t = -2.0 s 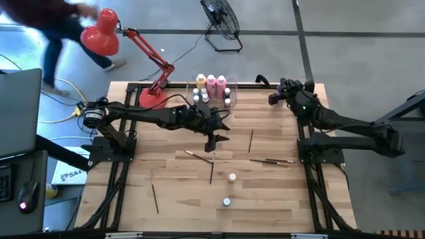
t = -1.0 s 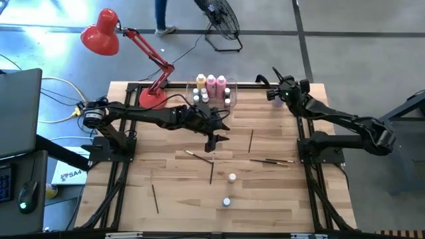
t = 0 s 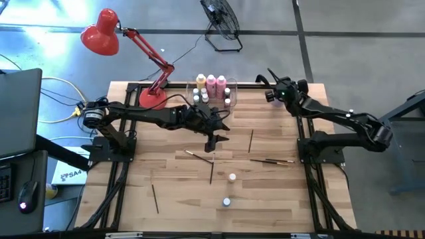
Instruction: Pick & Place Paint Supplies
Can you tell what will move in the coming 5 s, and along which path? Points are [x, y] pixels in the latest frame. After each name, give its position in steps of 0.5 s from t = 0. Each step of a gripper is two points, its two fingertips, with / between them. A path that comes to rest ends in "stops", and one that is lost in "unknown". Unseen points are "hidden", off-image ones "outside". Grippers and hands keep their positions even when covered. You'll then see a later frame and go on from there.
robot's left gripper: [230, 131]/[229, 139] [227, 122]/[227, 131] [216, 120]/[217, 126] [200, 122]/[200, 122] [183, 122]/[183, 122] [179, 123]/[179, 123] stops
robot's right gripper: [277, 84]/[283, 82] [274, 83]/[280, 81] [256, 113]/[257, 110] [255, 123]/[255, 123] [255, 131]/[255, 131] [256, 126]/[256, 126] [254, 125]/[254, 125] [260, 128]/[260, 128] [273, 147]/[273, 147] [283, 159]/[283, 159] [283, 162]/[283, 162]

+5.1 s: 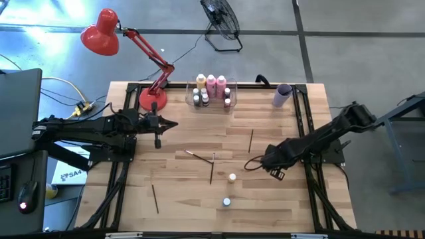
black paintbrush with gold ferrule: [269, 163] [269, 163] [269, 163] [270, 161] [270, 157] [269, 150] [262, 131] [252, 121] [243, 118] [234, 116] [226, 118]
robot's left gripper: [178, 124]/[178, 124] [178, 125]/[178, 125] [178, 124]/[178, 125] [178, 124]/[178, 125] [178, 124]/[178, 125] [178, 124]/[178, 124] [178, 122]/[178, 122] [193, 120]/[193, 120] [199, 110]/[199, 110] [203, 107]/[203, 107] [206, 109]/[205, 110]
robot's right gripper: [282, 162]/[282, 162] [283, 165]/[285, 161] [282, 166]/[284, 162] [281, 168]/[282, 167] [283, 170]/[283, 170] [281, 161]/[281, 161] [273, 132]/[273, 132] [263, 120]/[263, 120] [251, 118]/[251, 118] [249, 109]/[249, 109] [243, 110]/[243, 110]

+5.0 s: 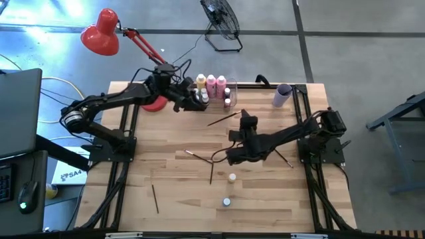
black paintbrush with gold ferrule: [226, 118] [218, 123] [218, 123] [218, 126] [218, 126] [218, 126] [217, 126] [216, 118] [215, 109] [214, 111] [216, 116]
robot's left gripper: [206, 109]/[205, 110] [205, 121]/[204, 124] [211, 132]/[210, 135] [214, 135]/[212, 139] [215, 134]/[214, 135] [213, 136]/[213, 136] [213, 134]/[213, 135] [211, 119]/[211, 120] [210, 115]/[210, 115] [214, 116]/[214, 116] [215, 118]/[215, 118]
robot's right gripper: [243, 110]/[243, 110] [236, 114]/[236, 114] [233, 115]/[233, 115] [232, 116]/[232, 116] [233, 116]/[233, 116] [232, 117]/[232, 116] [232, 117]/[232, 114] [240, 111]/[243, 107] [259, 120]/[264, 114] [250, 139]/[252, 132] [256, 133]/[257, 125]

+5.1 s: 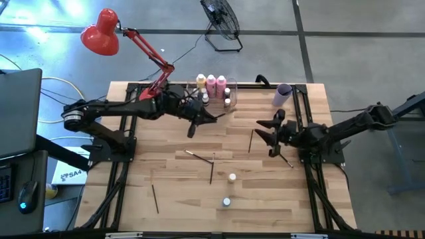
black paintbrush with gold ferrule: [216, 118] [226, 122] [235, 127] [239, 131] [242, 130] [243, 132] [244, 132] [256, 122] [272, 109] [279, 99] [281, 90]
robot's left gripper: [217, 121]/[217, 121] [227, 126]/[227, 127] [236, 134]/[236, 134] [237, 134]/[237, 134] [241, 134]/[240, 135] [242, 135]/[242, 136] [242, 135]/[241, 137] [239, 126]/[237, 134] [224, 117]/[223, 125] [216, 117]/[216, 125] [212, 119]/[211, 127]
robot's right gripper: [256, 129]/[257, 122] [254, 128]/[254, 120] [248, 129]/[249, 122] [248, 134]/[248, 127] [248, 133]/[248, 125] [248, 129]/[248, 128] [248, 128]/[248, 128] [247, 127]/[247, 126] [264, 107]/[264, 107] [280, 89]/[280, 89] [280, 79]/[281, 79]

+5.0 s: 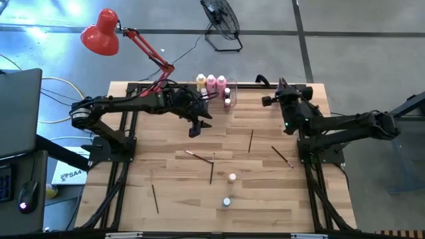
robot's left gripper: [212, 119]/[211, 127] [212, 119]/[211, 127] [212, 117]/[212, 125] [212, 117]/[212, 125] [212, 117]/[212, 125] [212, 117]/[212, 125] [211, 111]/[212, 120] [211, 111]/[211, 120] [211, 112]/[211, 120] [214, 111]/[215, 118] [220, 106]/[220, 109]
robot's right gripper: [280, 79]/[281, 79] [278, 75]/[278, 75] [280, 75]/[281, 75] [279, 79]/[280, 79] [281, 79]/[281, 79] [278, 80]/[283, 79] [273, 80]/[279, 78] [259, 107]/[262, 102] [249, 122]/[251, 117] [239, 126]/[240, 126] [239, 126]/[239, 126]

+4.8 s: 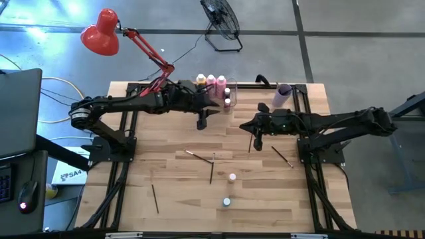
robot's left gripper: [219, 107]/[220, 112] [203, 110]/[203, 111] [185, 131]/[185, 131] [184, 136]/[184, 136] [186, 134]/[186, 134] stops
robot's right gripper: [239, 126]/[239, 126] [240, 127]/[240, 126] [239, 127]/[239, 126] [240, 127]/[240, 127] [240, 129]/[240, 129] [239, 138]/[239, 137] [238, 141]/[238, 141] [226, 148]/[226, 148] [223, 148]/[223, 148] [223, 147]/[223, 147] [222, 142]/[222, 142]

